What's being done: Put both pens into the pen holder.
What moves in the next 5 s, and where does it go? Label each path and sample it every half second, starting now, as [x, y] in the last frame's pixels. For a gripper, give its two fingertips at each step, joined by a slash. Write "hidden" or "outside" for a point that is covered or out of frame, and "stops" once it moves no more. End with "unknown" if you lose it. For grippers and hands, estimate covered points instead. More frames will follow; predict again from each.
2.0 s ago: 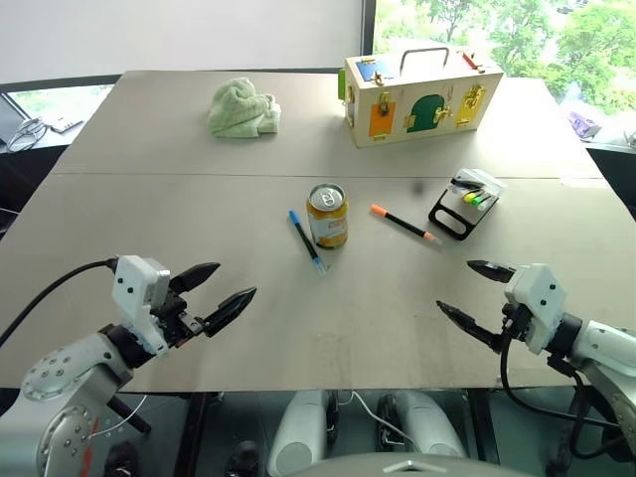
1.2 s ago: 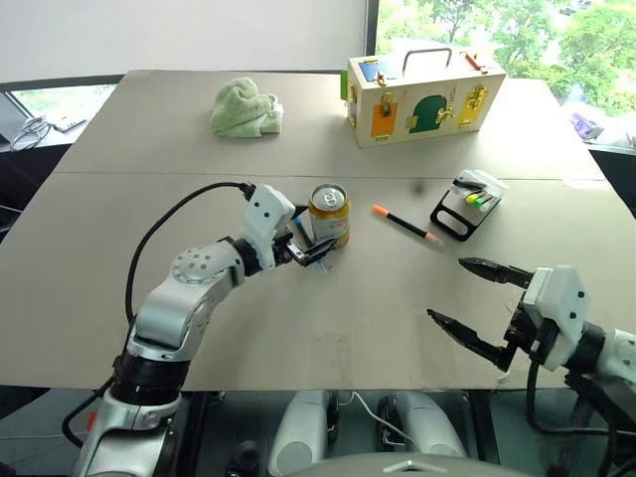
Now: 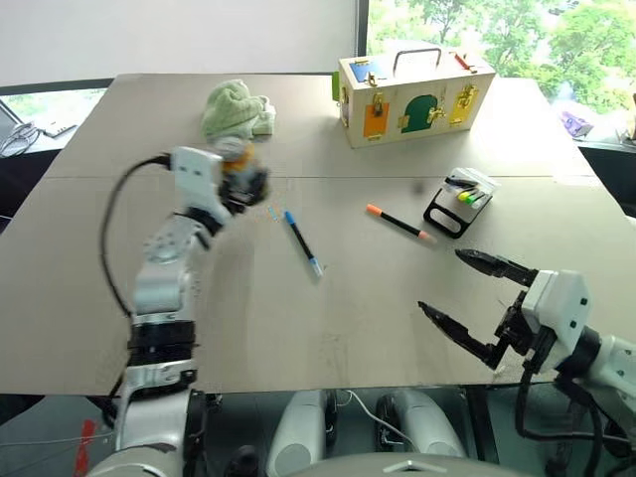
orange and white drink can: [238, 167] [130, 214] [169, 256] [172, 266] [172, 277] [153, 250] [135, 225] [145, 226] [183, 218] [212, 213] [221, 212]
left gripper: [229, 164]/[267, 172] [125, 208]/[169, 212] [149, 249]/[196, 258] [134, 228]/[186, 228] [151, 263]/[199, 270] [133, 242]/[178, 248] [120, 222]/[165, 227] [94, 234]/[145, 229] [136, 233]/[189, 232] [163, 214]/[206, 211] [201, 212]/[241, 212]
right gripper: [454, 250]/[417, 302] [427, 242]/[399, 293] [407, 208]/[379, 240] [392, 219]/[369, 254] [397, 225]/[373, 259] [395, 224]/[369, 259] [393, 224]/[366, 257] [394, 221]/[368, 254] [397, 219]/[372, 252] stops

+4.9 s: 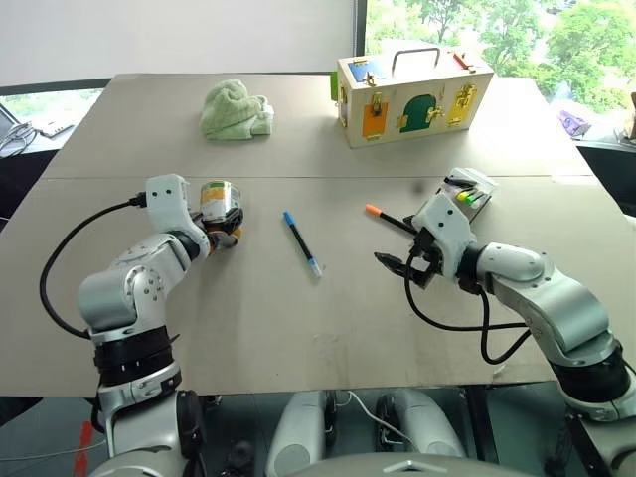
orange and white drink can: [221, 213] [221, 211] [209, 211] [163, 219] [127, 226] [145, 221] [170, 214] [172, 214] [175, 214] stops
orange and black pen: [405, 225] [405, 225] [405, 225] [405, 225] [405, 225] [405, 225] [405, 225] [398, 204] [390, 183] [412, 140] [437, 160]
left gripper: [201, 212]/[241, 211] [200, 213]/[241, 216] [190, 214]/[230, 214] [146, 225]/[189, 224] [111, 235]/[157, 233] [105, 262]/[159, 246] [182, 248]/[227, 253] [219, 245]/[259, 262] [257, 242]/[292, 271] [292, 230]/[324, 268] [304, 226]/[333, 267]
right gripper: [401, 219]/[374, 253] [399, 221]/[371, 255] [400, 220]/[372, 254] [399, 219]/[370, 254] [397, 219]/[368, 253] [359, 216]/[339, 267] [375, 203]/[351, 244] [375, 185]/[359, 213] [375, 168]/[367, 181] [400, 116]/[396, 124] [429, 131]/[417, 148]

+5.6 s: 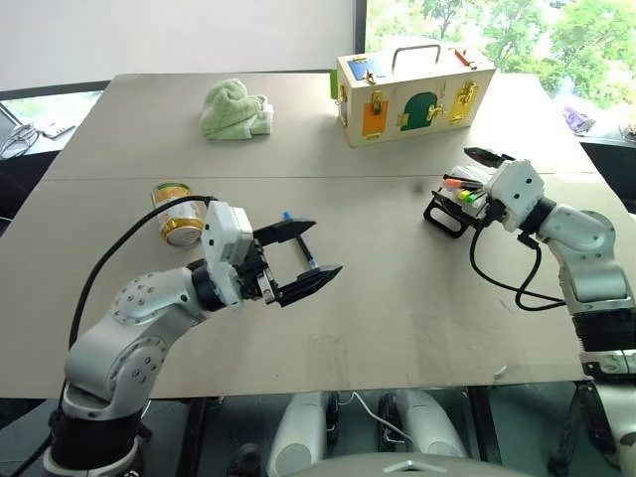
blue and black pen: [301, 244] [306, 244] [312, 244] [318, 243] [342, 237] [406, 206] [492, 174] [495, 179] [483, 192] stops
left gripper: [317, 222]/[344, 265] [319, 220]/[340, 252] [323, 221]/[336, 240] [328, 223]/[332, 228] [347, 217]/[356, 229] [350, 206]/[373, 237] [348, 202]/[376, 239] [353, 203]/[381, 244] [359, 211]/[387, 253] [333, 221]/[364, 256] [299, 232]/[334, 257]
right gripper: [463, 149]/[442, 177] [441, 166]/[417, 188] [411, 184]/[385, 203] [382, 202]/[353, 219] [362, 197]/[349, 206] [403, 167]/[398, 170] [490, 135]/[479, 141] [481, 147]/[470, 156] [455, 172]/[444, 190] [456, 192]/[432, 229] [461, 214]/[429, 253]

